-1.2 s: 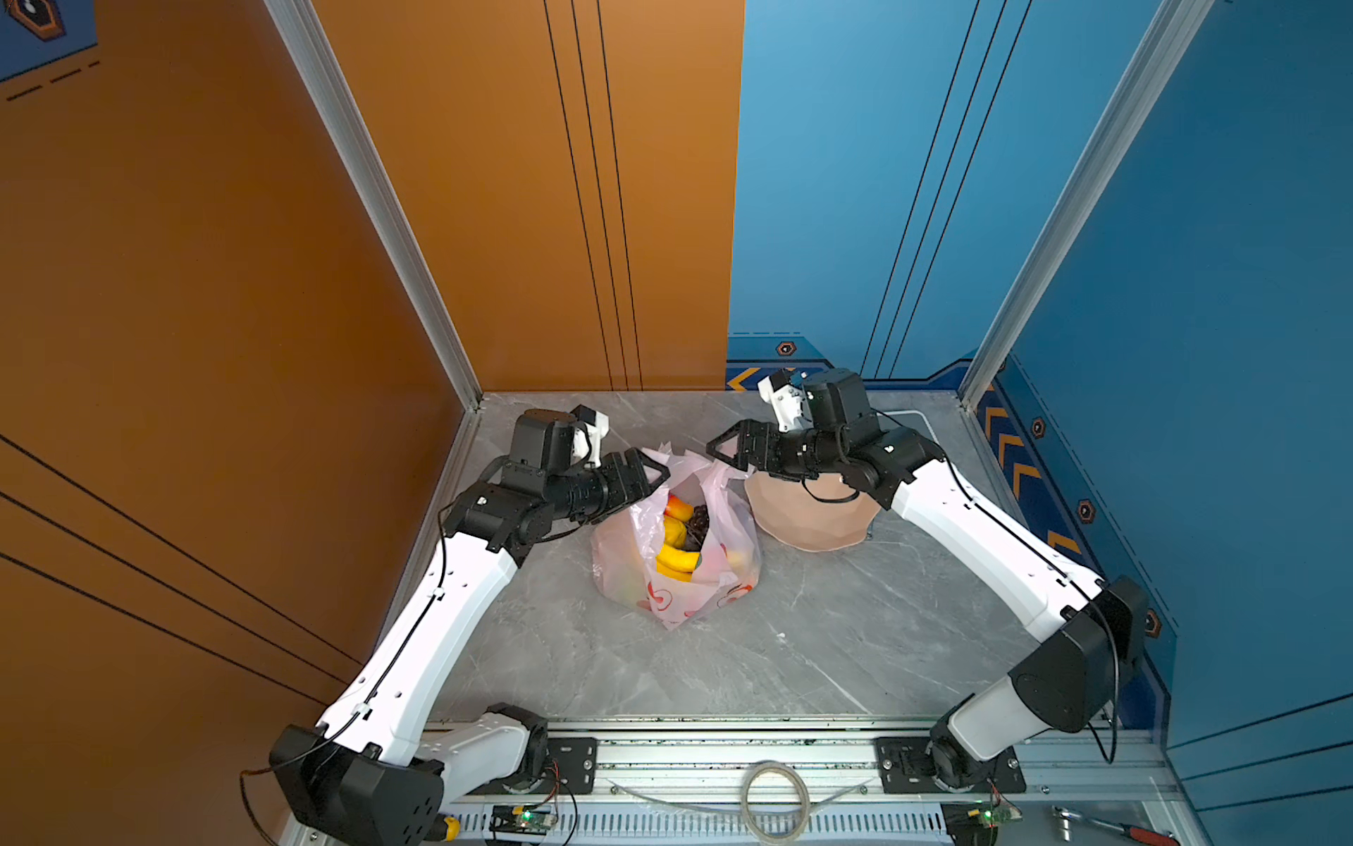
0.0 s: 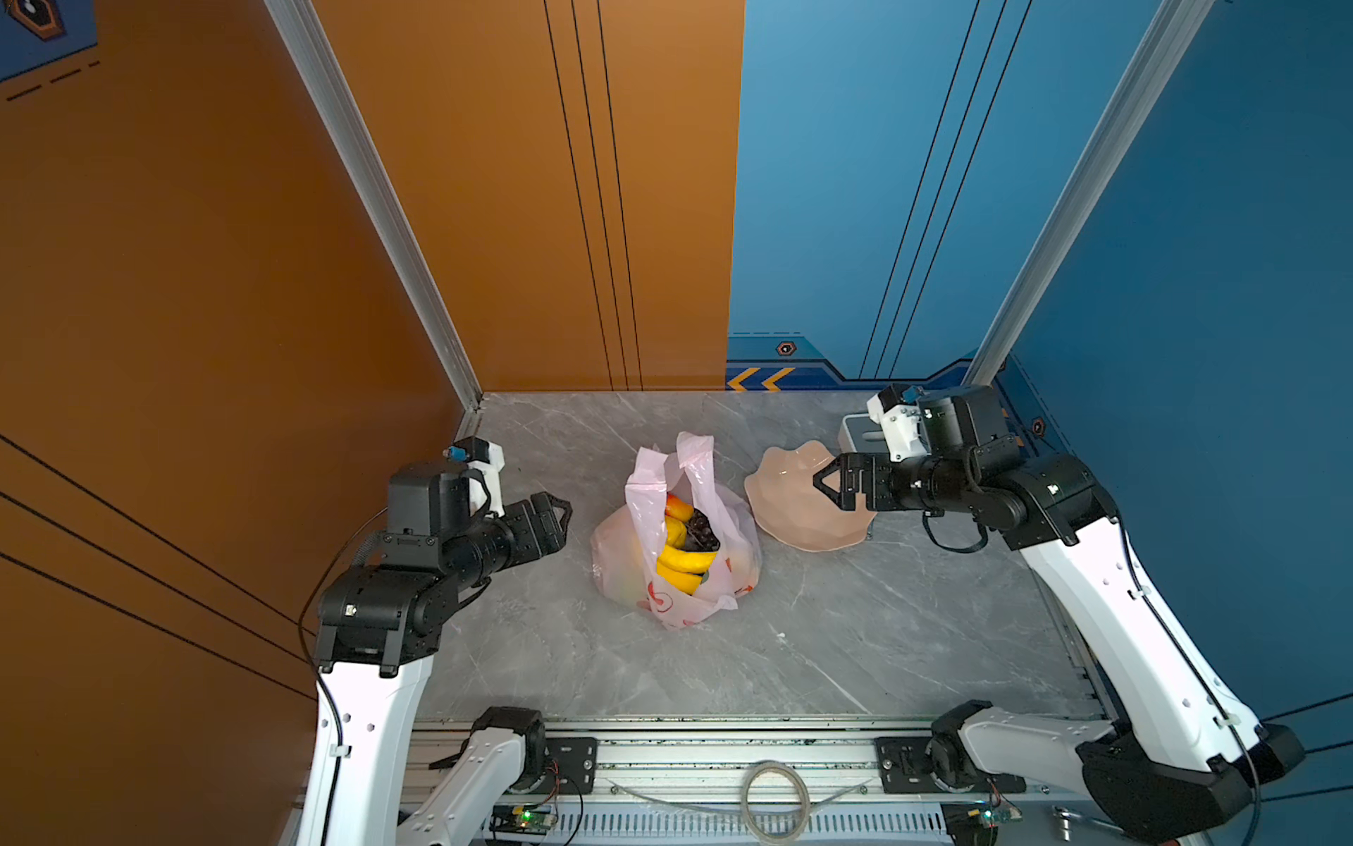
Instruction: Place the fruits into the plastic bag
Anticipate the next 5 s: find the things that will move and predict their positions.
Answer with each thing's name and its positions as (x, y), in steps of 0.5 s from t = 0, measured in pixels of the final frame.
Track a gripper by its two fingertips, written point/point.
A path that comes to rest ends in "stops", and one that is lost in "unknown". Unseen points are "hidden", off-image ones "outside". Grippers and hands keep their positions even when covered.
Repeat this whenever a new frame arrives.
robot's left gripper: (520, 524)/(569, 508) (472, 535)/(534, 517) (467, 533)/(531, 517) (474, 549)/(540, 538) (475, 555)/(539, 541) (480, 540)/(541, 526) (480, 536)/(539, 521) (477, 541)/(532, 524) (500, 529)/(552, 517) (518, 512)/(569, 505) (521, 510)/(571, 504)
robot's right gripper: (818, 480)/(872, 480) (864, 476)/(926, 475) (882, 491)/(943, 489) (906, 503)/(971, 505) (903, 508)/(964, 517) (907, 498)/(965, 509) (892, 501)/(947, 509) stops

